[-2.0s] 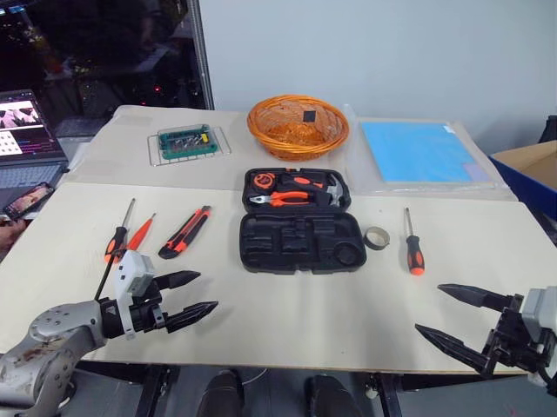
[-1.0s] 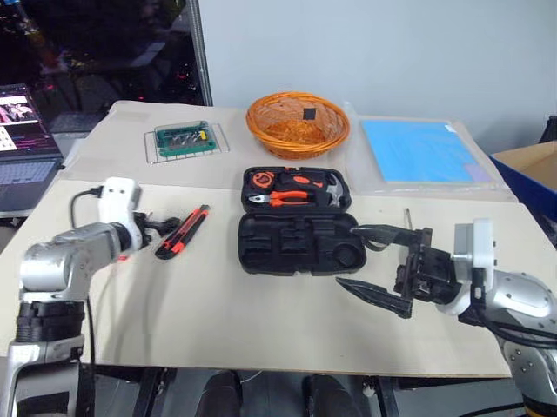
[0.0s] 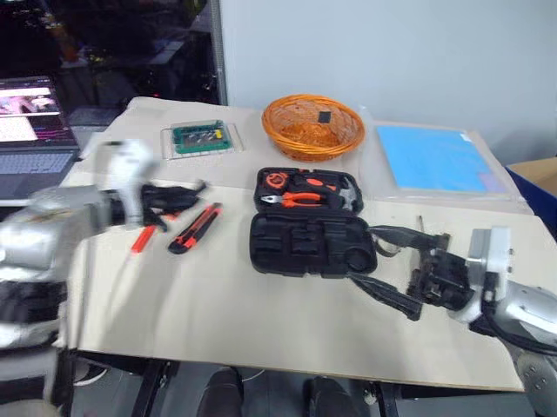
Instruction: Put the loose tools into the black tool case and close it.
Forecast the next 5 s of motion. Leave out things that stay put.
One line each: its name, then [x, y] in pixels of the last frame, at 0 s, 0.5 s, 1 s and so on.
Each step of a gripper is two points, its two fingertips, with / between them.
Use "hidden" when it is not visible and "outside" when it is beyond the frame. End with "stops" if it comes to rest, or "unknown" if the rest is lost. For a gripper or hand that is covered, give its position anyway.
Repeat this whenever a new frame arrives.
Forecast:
black tool case: [312, 224] [310, 223] [309, 224] [306, 223] [304, 222] [304, 223] [293, 222] [306, 222] [307, 223] [302, 228] [298, 229]
black and orange screwdriver: [172, 199] [270, 216] [289, 221] [285, 222] [282, 223] [282, 223] [271, 222] [284, 222] [285, 223] [280, 227] [278, 227]
black and orange screwdriver: [426, 255] [423, 253] [424, 253] [421, 251] [418, 249] [405, 238] [359, 202] [315, 226] [324, 232] [317, 240] [312, 242]
orange voltage tester pen: [146, 232] [143, 232] hidden hidden hidden hidden [131, 238] [144, 234] stops
orange and black utility knife: [195, 228] hidden hidden hidden [189, 232] hidden [179, 235] [192, 230] stops
roll of black tape: [388, 245] [386, 244] [386, 244] [383, 243] [380, 242] [381, 242] [370, 237] [385, 242] stops
left gripper: [197, 192]/[195, 201] [260, 211]/[258, 219] [280, 217]/[280, 229] [289, 217]/[294, 236] [298, 217]/[307, 244] [294, 225]/[304, 259] [245, 231]/[258, 260] [221, 242]/[236, 275] [218, 239]/[235, 272] [222, 242]/[238, 275] [218, 237]/[235, 268]
right gripper: [367, 228]/[347, 274] [415, 234]/[385, 275] [426, 235]/[393, 271] [432, 235]/[400, 259] [439, 235]/[407, 248] [414, 245]/[400, 252] [367, 196]/[359, 209] [333, 222]/[331, 230] [342, 228]/[339, 236] [337, 226]/[335, 249] [319, 227]/[316, 249]

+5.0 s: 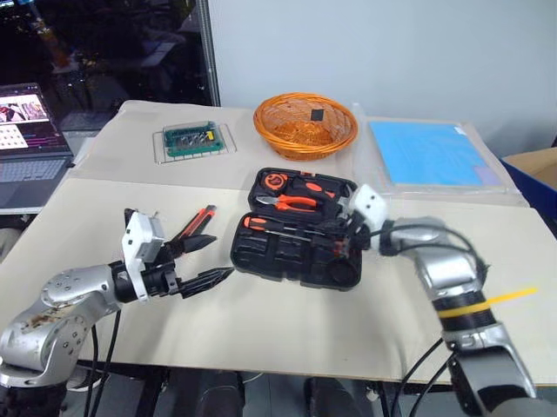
black and orange screwdriver: [312, 242] [312, 243] [317, 243] [319, 245] [326, 247] [324, 246] [324, 246] stops
orange voltage tester pen: [141, 235] [144, 235] [144, 234] [153, 227] [206, 207] [258, 233] [279, 243] stops
left gripper: [218, 237]/[235, 268] [190, 235]/[215, 255] [143, 215]/[168, 223] [160, 225]/[161, 233] [209, 198]/[213, 207] [255, 227]/[256, 237] [274, 239]/[274, 248] [277, 229]/[276, 242] [281, 219]/[278, 235] [273, 232]/[271, 241] [270, 234]/[268, 240]
right gripper: [319, 227]/[316, 249] [329, 242]/[327, 249] [312, 220]/[299, 251] [322, 232]/[308, 279] [354, 244]/[337, 292] [390, 254]/[364, 299] [401, 255]/[371, 300] [398, 253]/[369, 297] [394, 253]/[364, 297] [387, 251]/[359, 295] [380, 249]/[355, 292]

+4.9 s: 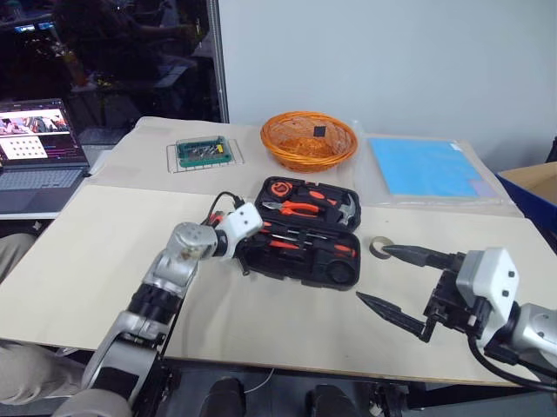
orange and black utility knife: [199, 235] [197, 235] [197, 235] [199, 235] [197, 234] [214, 234] [282, 255] [288, 262] [286, 267] stops
left gripper: [268, 238]/[266, 244] [276, 218]/[274, 223] [276, 226]/[275, 231] [262, 227]/[264, 234] [203, 200]/[219, 210] [209, 231]/[221, 242] [268, 249]/[275, 264] [272, 252]/[275, 268] [285, 234]/[287, 250] [291, 230]/[294, 249] [293, 230]/[298, 254]
right gripper: [382, 248]/[356, 292] [373, 250]/[350, 294] [369, 251]/[346, 295] [367, 250]/[343, 294] [360, 246]/[338, 292] [365, 250]/[344, 295] [400, 257]/[376, 301] [405, 262]/[378, 307] [400, 258]/[374, 305] [399, 246]/[373, 283] [398, 232]/[372, 256]

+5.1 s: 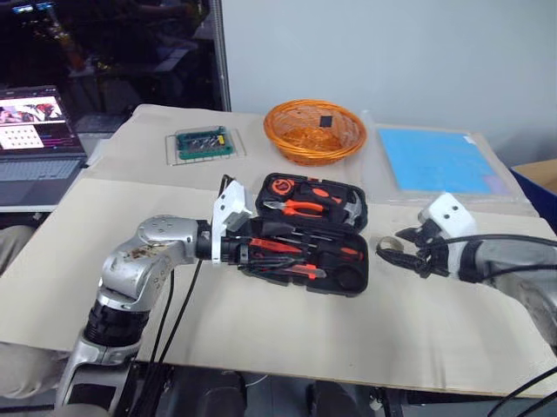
black tool case: [305, 235] [305, 235] [302, 234] [309, 235] [310, 235] [310, 235] [306, 233] [302, 228] [298, 223] [295, 233] [291, 257]
black and orange screwdriver: [286, 230] [286, 230] [282, 230] [288, 230] [289, 231] [289, 231] [284, 231] [278, 233] [273, 235] hidden hidden
orange voltage tester pen: [278, 246] [278, 246] [274, 245] [279, 246] [281, 247] [280, 246] [276, 247] [271, 250] [266, 254] hidden hidden
roll of black tape: [390, 248] [392, 248] [359, 248] [355, 274] [352, 280] [351, 280] [349, 280] [346, 279] [343, 279] hidden hidden
left gripper: [296, 228]/[305, 259] [295, 226]/[307, 260] [275, 242]/[288, 278] [272, 255]/[278, 295] [263, 227]/[271, 251] [265, 192]/[266, 198] [272, 194]/[272, 200] [258, 194]/[259, 199] [244, 195]/[245, 199] [230, 211]/[229, 227] [219, 241]/[217, 273]
right gripper: [395, 234]/[377, 251] [389, 243]/[380, 255] [360, 249]/[352, 260] [359, 274]/[348, 285] [346, 247]/[340, 264] [358, 201]/[359, 207] [360, 201]/[360, 207] [358, 195]/[358, 201] [356, 190]/[356, 196] [354, 229]/[353, 235] [339, 299]/[338, 304]

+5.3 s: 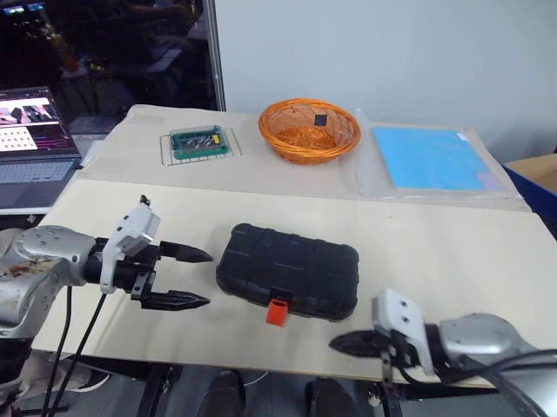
black tool case: [288, 272] [283, 242] [279, 221] [278, 221] [275, 220] [273, 219] [271, 217] [270, 217] [270, 218] [269, 220] [268, 223]
left gripper: [213, 259]/[211, 301] [245, 247]/[247, 285] [265, 237]/[271, 269] [268, 237]/[273, 271] [265, 236]/[271, 269] [264, 235]/[271, 268] [263, 234]/[270, 266] [264, 233]/[271, 265] [263, 233]/[272, 265] stops
right gripper: [331, 341]/[329, 346] [332, 279]/[323, 288] [331, 248]/[313, 260] [316, 245]/[296, 255] [307, 241]/[291, 247] [309, 237]/[294, 246] [308, 234]/[294, 244] [297, 226]/[289, 233] [292, 223]/[286, 228] [290, 226]/[285, 231] [288, 229]/[283, 235]

